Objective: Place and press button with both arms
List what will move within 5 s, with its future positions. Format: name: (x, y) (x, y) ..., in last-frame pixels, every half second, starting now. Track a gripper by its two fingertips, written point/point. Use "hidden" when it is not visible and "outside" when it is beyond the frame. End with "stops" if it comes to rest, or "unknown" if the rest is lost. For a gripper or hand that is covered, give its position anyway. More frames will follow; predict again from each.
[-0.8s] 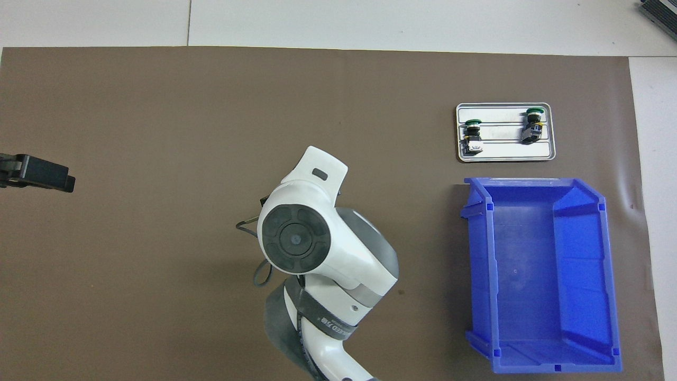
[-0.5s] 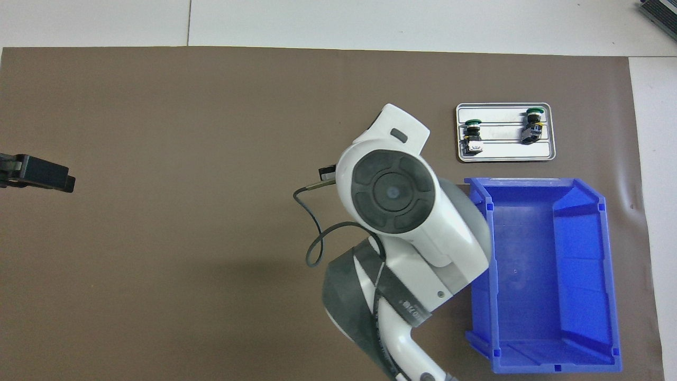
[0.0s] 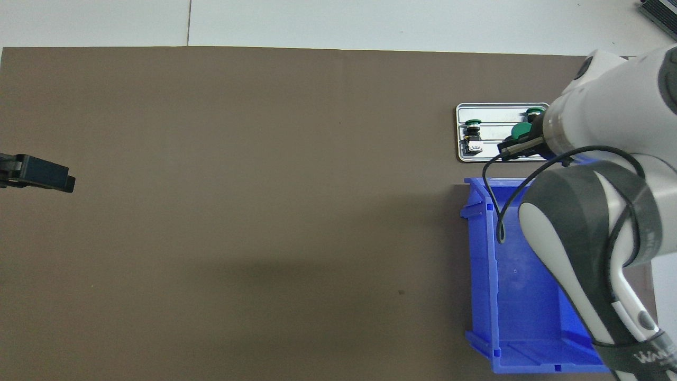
green push button: (518, 133) (539, 179) (540, 210) (532, 224) (530, 228) (531, 231) stops
robot's right gripper: (525, 144)/(508, 149) (552, 185)/(538, 190) (542, 217)/(530, 221) (535, 229)/(523, 233) (536, 229)/(516, 235) (559, 214)/(521, 224) (584, 190)/(541, 198) (629, 175)/(577, 177) outside/(638, 178) outside/(636, 177) outside/(632, 179)

